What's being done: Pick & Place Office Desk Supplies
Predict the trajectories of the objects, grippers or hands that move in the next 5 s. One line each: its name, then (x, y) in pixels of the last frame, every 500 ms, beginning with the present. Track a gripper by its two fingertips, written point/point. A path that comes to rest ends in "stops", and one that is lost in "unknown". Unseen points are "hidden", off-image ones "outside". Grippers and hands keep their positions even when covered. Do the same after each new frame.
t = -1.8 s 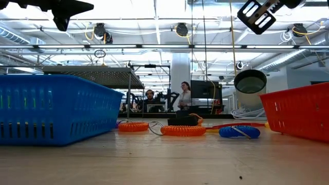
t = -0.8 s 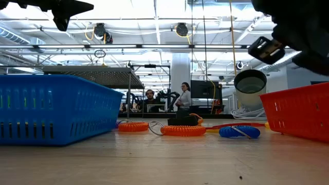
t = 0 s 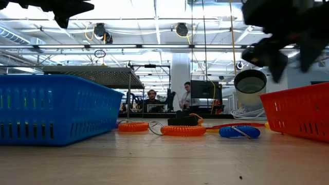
black rectangular block: (182, 122) (182, 122) (182, 122) (182, 122) (182, 122) (182, 122) (182, 122) (175, 89) (167, 57) hidden (283, 70)
robot's left gripper: (95, 4)/outside (100, 16)/(101, 11) (108, 33)/(110, 29) (116, 15)/(113, 5) (112, 19)/(107, 9) (113, 27)/(109, 19) (112, 33)/(108, 25) (111, 35)/(108, 26) (109, 38)/(108, 26) (109, 35)/(108, 22) (108, 33)/(106, 20)
robot's right gripper: (288, 78)/(267, 87) (206, 61)/(201, 67) (194, 74)/(191, 78) (175, 54)/(175, 59) (185, 66)/(185, 70) (185, 109)/(185, 110) (179, 124)/(180, 124) (171, 111)/(171, 111) (164, 15)/(164, 15) outside (266, 69)/(266, 69)

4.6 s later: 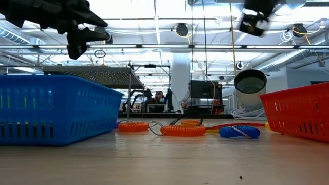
black rectangular block: hidden (283, 70) (303, 94) (304, 105) stops
robot's left gripper: (110, 36)/(109, 23) (109, 31)/(107, 18) (111, 27)/(109, 14) (111, 27)/(109, 14) (111, 28)/(109, 15) (110, 28)/(109, 14) (111, 26)/(110, 13) (114, 23)/(113, 10) (116, 21)/(113, 10) (116, 23)/(114, 12) (116, 24)/(114, 12)
robot's right gripper: (252, 15)/(252, 15) (272, 76)/(272, 76) (298, 101)/(297, 102) (322, 48)/(312, 75) outside outside (201, 3)/(200, 15) (194, 50)/(192, 58) (191, 78)/(192, 81) (194, 87)/(194, 92) (195, 118)/(195, 119)

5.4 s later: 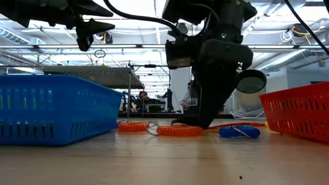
black rectangular block: (303, 105) (303, 105) (303, 105) (303, 105) (303, 105) (303, 105) (297, 116) (293, 123) stops
black band: (188, 122) (189, 118) (192, 114) (240, 56) (291, 63) (314, 92) (322, 105) (323, 109) stops
robot's left gripper: (116, 24)/(114, 13) (115, 25)/(114, 14) (115, 26)/(114, 14) (115, 26)/(114, 14) (115, 25)/(114, 13) (115, 26)/(114, 13) (115, 26)/(114, 13) (113, 21)/(111, 7) (114, 18)/(111, 4) (115, 22)/(112, 9) (113, 34)/(112, 23)
robot's right gripper: (202, 130)/(201, 129) (192, 125)/(191, 125) (193, 118)/(193, 118) (236, 48)/(236, 48) (291, 68)/(291, 68) (318, 108)/(317, 108) outside (270, 3)/(268, 21) outside (160, 32)/(159, 39) (164, 72)/(162, 81)

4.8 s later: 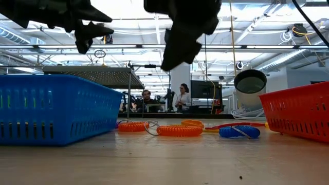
orange coil keychain: (176, 131) (176, 131) (176, 131) (177, 130) (178, 121) (169, 75) (160, 29) hidden hidden (3, 20) (6, 42)
robot's left gripper: (114, 30)/(113, 19) (113, 36)/(111, 26) (113, 37)/(112, 27) (113, 38)/(113, 27) (113, 38)/(113, 27) (113, 38)/(113, 27) (115, 27)/(114, 15) (118, 8)/outside (119, 6)/outside (119, 3)/outside (119, 3)/outside
robot's right gripper: (166, 68)/(164, 77) (172, 90)/(170, 95) (177, 113)/(175, 115) (183, 134)/(182, 134) (189, 143)/(188, 142) (173, 128)/(173, 128) (164, 25)/(164, 26) outside outside (9, 13)/(9, 13) (20, 37)/(20, 37)

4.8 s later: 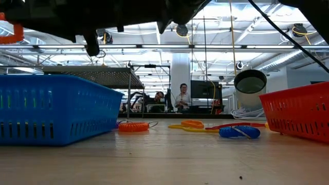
orange coil keychain: (4, 29) (9, 61) hidden hidden hidden hidden hidden hidden hidden hidden hidden
robot's left gripper: (119, 3)/outside (119, 5)/outside (119, 6)/outside (119, 4)/outside outside outside (162, 9)/outside (171, 50)/(173, 41) (187, 74)/(196, 65) (184, 88)/(195, 81) (184, 58)/(190, 55)
robot's right gripper: (15, 23)/(15, 23) (23, 58)/(23, 58) (18, 61)/(24, 65) (18, 13)/(32, 26) outside outside outside outside stops

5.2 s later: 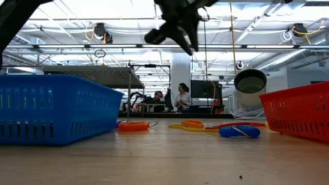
orange band: (192, 124) (192, 124) (192, 124) (192, 124) (192, 124) (192, 124) (192, 124) (192, 124) (195, 122) (199, 120) (202, 118)
robot's left gripper: (196, 56)/(201, 53) (175, 75)/(181, 74) (175, 90)/(186, 88) (178, 102)/(191, 100) (183, 104)/(197, 101) (180, 111)/(194, 110) (176, 120)/(191, 119) (176, 124)/(190, 125) (180, 127)/(188, 127) (193, 126)/(193, 126) (207, 109)/(207, 109)

